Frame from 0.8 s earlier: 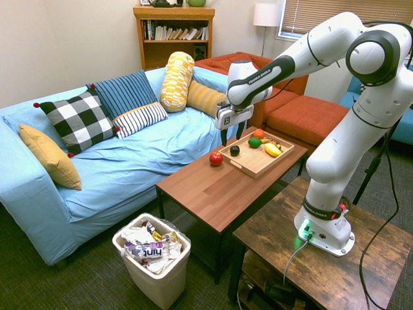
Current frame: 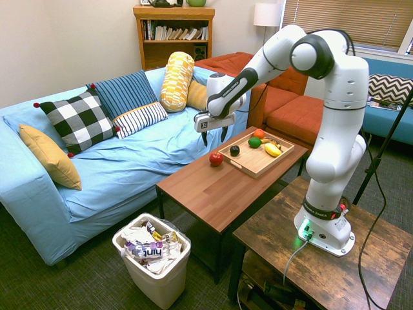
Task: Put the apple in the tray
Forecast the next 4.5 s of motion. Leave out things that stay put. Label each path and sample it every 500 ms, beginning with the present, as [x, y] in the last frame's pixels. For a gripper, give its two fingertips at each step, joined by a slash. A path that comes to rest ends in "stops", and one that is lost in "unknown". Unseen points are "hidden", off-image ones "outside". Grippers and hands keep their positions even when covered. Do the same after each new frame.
red apple: [216, 159] [216, 159] [216, 159] [216, 159] [216, 158] [220, 156] [243, 154] [258, 154] stops
robot gripper: [206, 147]/[222, 142] [207, 150]/[223, 146] [208, 154]/[223, 150] [209, 158]/[224, 155] [208, 162]/[222, 159] [213, 159]/[227, 156] [236, 156]/[250, 154] [251, 156]/[265, 155] [249, 157]/[264, 156] [249, 153]/[264, 153]

